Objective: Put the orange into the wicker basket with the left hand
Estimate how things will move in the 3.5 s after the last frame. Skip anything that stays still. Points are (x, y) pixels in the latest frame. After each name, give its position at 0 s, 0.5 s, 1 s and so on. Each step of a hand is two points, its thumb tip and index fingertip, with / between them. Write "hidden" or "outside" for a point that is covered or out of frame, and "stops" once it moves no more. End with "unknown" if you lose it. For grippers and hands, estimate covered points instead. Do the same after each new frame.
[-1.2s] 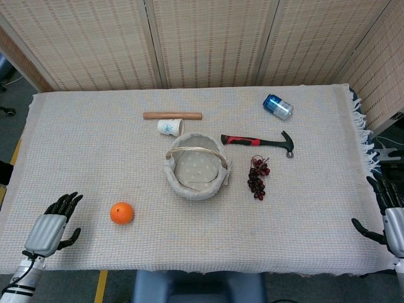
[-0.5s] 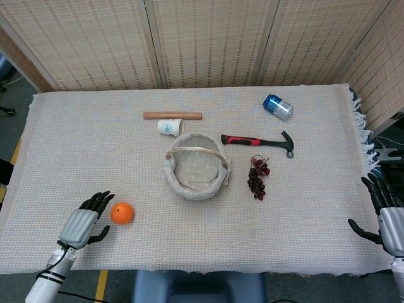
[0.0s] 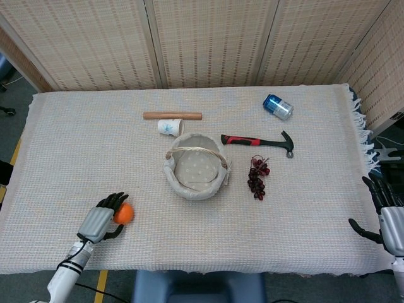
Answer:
orange: (122, 213) (124, 210) (125, 187) (149, 172) (172, 169) (180, 170) (194, 164) (202, 166)
left robot hand: (122, 225)/(128, 196) (127, 220)/(131, 196) (129, 198)/(133, 173) (153, 183)/(157, 158) (176, 181)/(179, 155) (178, 183)/(181, 152) (164, 186)/(168, 152) (121, 201)/(128, 168)

